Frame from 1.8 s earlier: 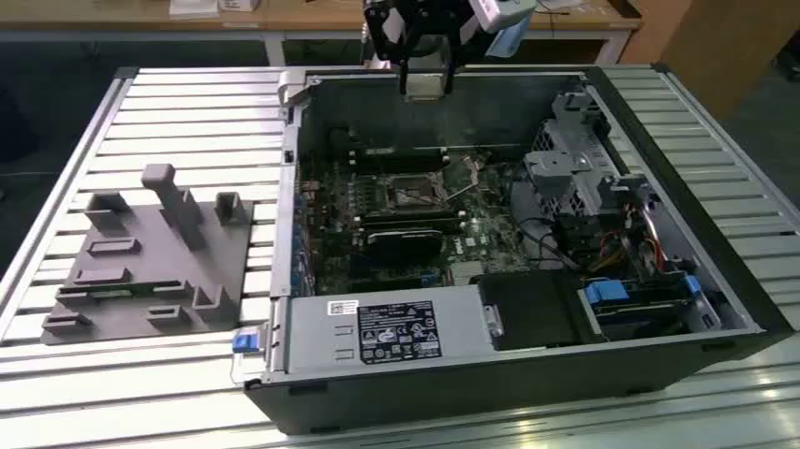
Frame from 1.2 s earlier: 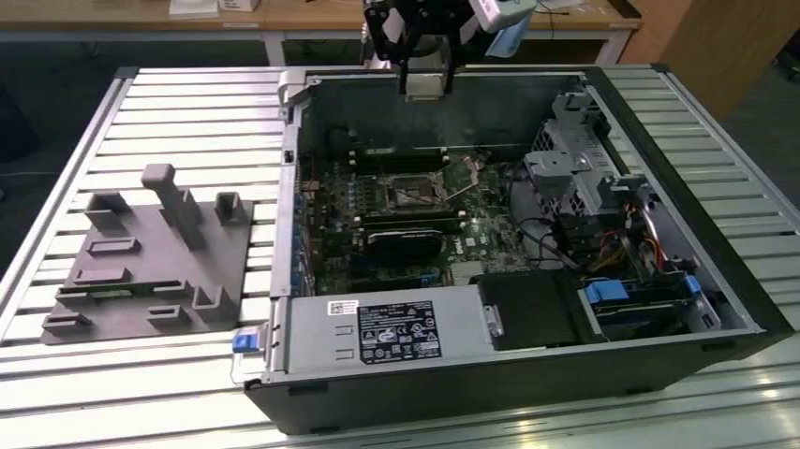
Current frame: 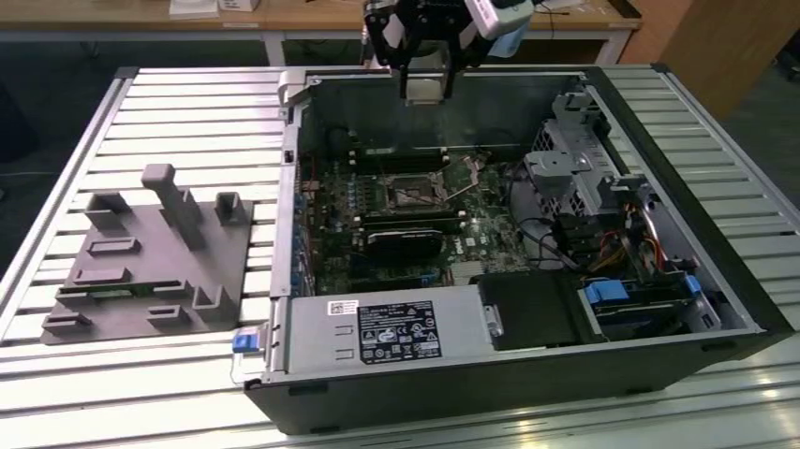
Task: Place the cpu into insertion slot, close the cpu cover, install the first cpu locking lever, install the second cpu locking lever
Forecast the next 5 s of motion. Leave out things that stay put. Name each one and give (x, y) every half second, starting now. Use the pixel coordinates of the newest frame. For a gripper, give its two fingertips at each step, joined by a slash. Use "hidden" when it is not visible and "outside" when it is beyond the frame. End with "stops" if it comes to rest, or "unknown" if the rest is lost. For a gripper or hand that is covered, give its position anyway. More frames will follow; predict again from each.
square silver CPU: (424, 91) (424, 98) (424, 104) (424, 111) (425, 116) (425, 119) (425, 123) (424, 126) (424, 130) stops
gripper: (442, 108)/(405, 108) (441, 113)/(405, 114) (441, 119)/(406, 120) (441, 124)/(406, 125) (441, 129)/(407, 130) (441, 132)/(407, 133) (441, 135)/(407, 137) (441, 138)/(407, 140) (440, 141)/(407, 143) stops

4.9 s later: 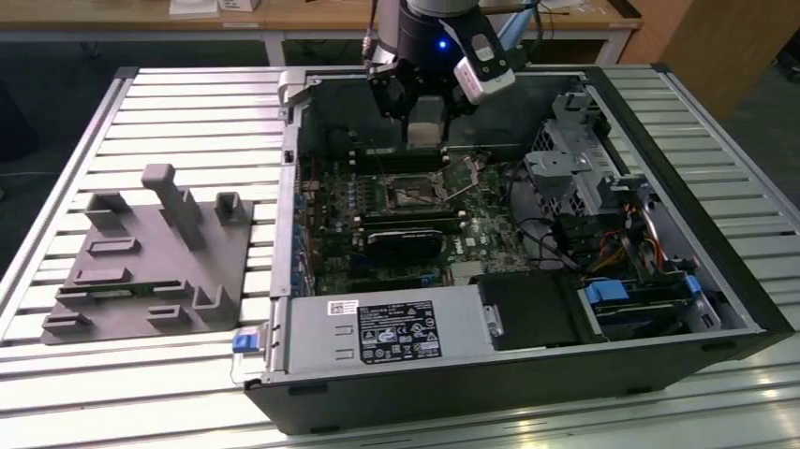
square silver CPU: (424, 135) (424, 137) (424, 140) (424, 142) (424, 146) (423, 148) (422, 150) (422, 153) (422, 156) stops
gripper: (440, 146)/(407, 148) (440, 149)/(407, 150) (439, 151)/(407, 153) (439, 153)/(407, 155) (439, 155)/(406, 157) (438, 158)/(406, 159) (438, 160)/(406, 162) (438, 162)/(406, 164) (437, 165)/(406, 167) (437, 168)/(406, 170) (436, 172)/(405, 174)

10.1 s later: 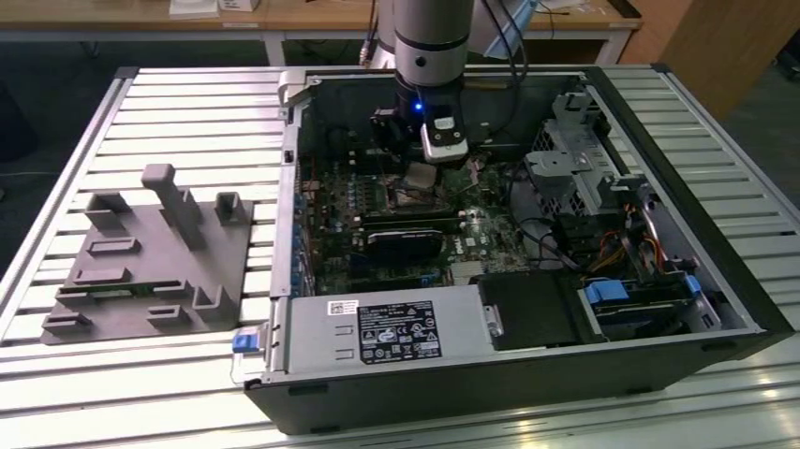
gripper: (437, 188)/(408, 181) (437, 190)/(409, 181) (437, 192)/(410, 181) (437, 193)/(411, 181) (437, 195)/(412, 181) (436, 196)/(413, 181) (436, 198)/(414, 182) (435, 200)/(416, 182) stops

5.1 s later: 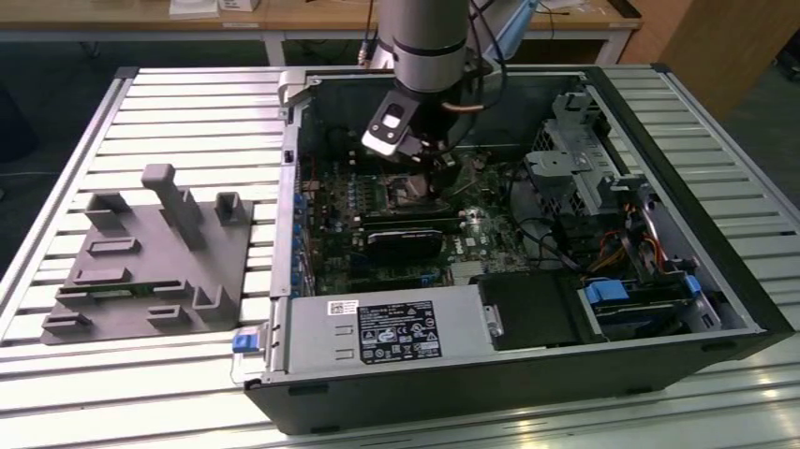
gripper: (433, 204)/(419, 184) (432, 206)/(420, 184) (431, 206)/(421, 185) (429, 207)/(420, 185) (426, 206)/(418, 184) (424, 206)/(417, 184) (422, 207)/(416, 185) stops

